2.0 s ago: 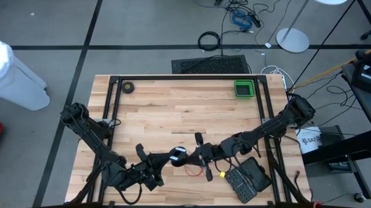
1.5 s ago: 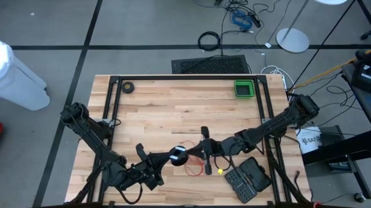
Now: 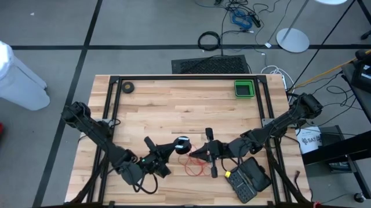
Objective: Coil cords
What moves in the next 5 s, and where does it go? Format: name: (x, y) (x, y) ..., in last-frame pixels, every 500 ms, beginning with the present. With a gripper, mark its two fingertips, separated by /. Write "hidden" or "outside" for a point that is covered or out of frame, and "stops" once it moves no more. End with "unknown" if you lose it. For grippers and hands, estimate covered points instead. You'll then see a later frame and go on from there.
black wire spool: (183, 145) (185, 145) (187, 144) (188, 144) (189, 144) (190, 144) (190, 146) (192, 151) (193, 154) (194, 158) (193, 158)
robot's left gripper: (178, 143)/(178, 143) (180, 142)/(180, 142) (182, 142)/(182, 142) (183, 141)/(183, 142) (183, 142)/(183, 142) (185, 144)/(185, 144) (185, 144)/(185, 144) (187, 148)/(187, 149) (188, 151)/(188, 151) (189, 154)/(189, 155) (189, 154)/(189, 154)
robot's right gripper: (190, 155)/(190, 155) (187, 155)/(187, 155) (187, 153)/(187, 152) (184, 153)/(184, 153) (184, 151)/(184, 151) (184, 155)/(184, 152) (192, 157)/(192, 153) (204, 167)/(203, 163) (203, 166)/(202, 160) (201, 168)/(200, 163) (197, 164)/(196, 160)

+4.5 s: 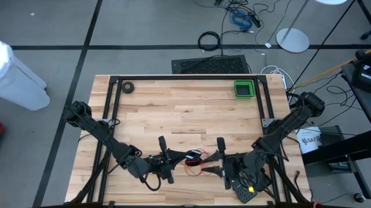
black wire spool: (194, 158) (193, 158) (193, 158) (193, 156) (196, 156) (198, 156) (199, 155) stops
robot's left gripper: (189, 154)/(189, 155) (189, 154)/(189, 154) (189, 154)/(189, 154) (185, 155)/(186, 159) (183, 158)/(184, 163) (185, 158)/(186, 164) (189, 154)/(189, 159) (189, 151)/(189, 157) stops
robot's right gripper: (201, 168)/(200, 163) (197, 164)/(196, 160) (196, 162)/(196, 162) (197, 159)/(197, 159) (200, 159)/(200, 159) (203, 161)/(203, 161) (203, 159)/(203, 159) stops

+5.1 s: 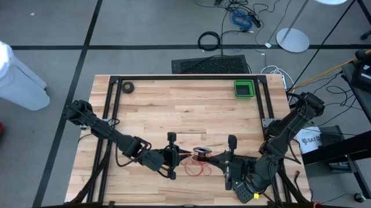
robot's left gripper: (191, 152)/(191, 154) (193, 151)/(193, 152) (202, 150)/(202, 151) (199, 158)/(198, 164) (181, 158)/(180, 165) (186, 157)/(186, 165) (189, 160)/(188, 167) (192, 157)/(193, 164) (191, 159)/(192, 166) (192, 161)/(193, 168) (195, 159)/(195, 167)

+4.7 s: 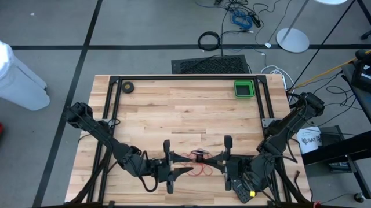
black wire spool: (199, 157) (200, 157) (200, 157) (200, 157) (197, 157) (191, 155) (177, 153) (171, 154) (169, 154) (168, 155) (167, 160)
thin red wire: (197, 163) (197, 163) (197, 163) (197, 163) (197, 163) (197, 162) (194, 163) stops
robot's left gripper: (193, 161)/(193, 169) (196, 160)/(196, 167) (196, 160)/(196, 167) (196, 163)/(196, 164) (196, 163)/(196, 163) (188, 161)/(188, 161) (174, 160)/(174, 160) (167, 161)/(167, 161) (166, 160)/(167, 160) (165, 161)/(166, 162) (164, 167)/(164, 167)
robot's right gripper: (204, 161)/(204, 161) (204, 161)/(204, 161) (204, 161)/(204, 161) (204, 161)/(204, 161) (206, 164)/(206, 161) (207, 159)/(208, 153) (191, 156)/(191, 151) (183, 160)/(183, 155) (182, 159)/(182, 158) (184, 158)/(184, 158) (192, 160)/(192, 160)

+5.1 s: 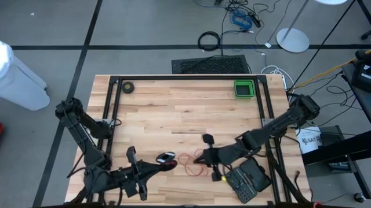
black wire spool: (167, 161) (174, 164) (182, 166) (184, 158) (183, 157) (184, 157) (188, 169) (191, 177) (192, 184) (187, 192) (185, 197)
thin red wire: (192, 162) (195, 163) (198, 163) (199, 165) (202, 169) (203, 170) (201, 169) (199, 170) stops
robot's left gripper: (164, 167)/(164, 168) (167, 179)/(167, 180) (177, 170)/(177, 170) (180, 163)/(180, 163) (180, 161)/(180, 161) (180, 161)/(180, 161) (185, 170)/(185, 170) (184, 184)/(184, 185) (187, 185)/(187, 185) (182, 192)/(181, 193) (179, 198)/(178, 198)
robot's right gripper: (194, 162)/(194, 162) (207, 167)/(207, 167) (209, 173)/(209, 173) (213, 181)/(213, 181) (218, 190)/(218, 190) (218, 189)/(218, 189) (210, 189)/(210, 189) outside (198, 199)/(198, 199) (208, 195)/(208, 195) (204, 177)/(204, 177)

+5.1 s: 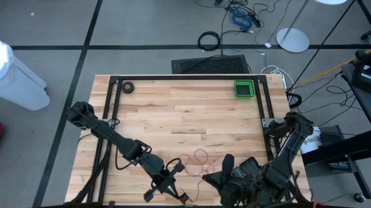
black wire spool: (184, 198) (189, 200) (192, 202) (194, 203) (194, 201) (193, 199) (192, 200) (185, 203) (183, 203) stops
robot's left gripper: (179, 198)/(178, 198) (183, 200)/(183, 201) (187, 203)/(187, 204) (187, 203)/(187, 204) (188, 202)/(187, 202) (189, 198)/(189, 199) (189, 199)/(189, 199) (186, 207)/(186, 207) stops
robot's right gripper: (203, 176)/(203, 176) (198, 175)/(198, 175) (197, 187)/(197, 187) (196, 196)/(196, 196) (197, 207)/(197, 207) outside (187, 207)/(187, 207) (183, 201)/(183, 201) (184, 201)/(184, 201) (183, 198)/(183, 198) outside/(187, 204)

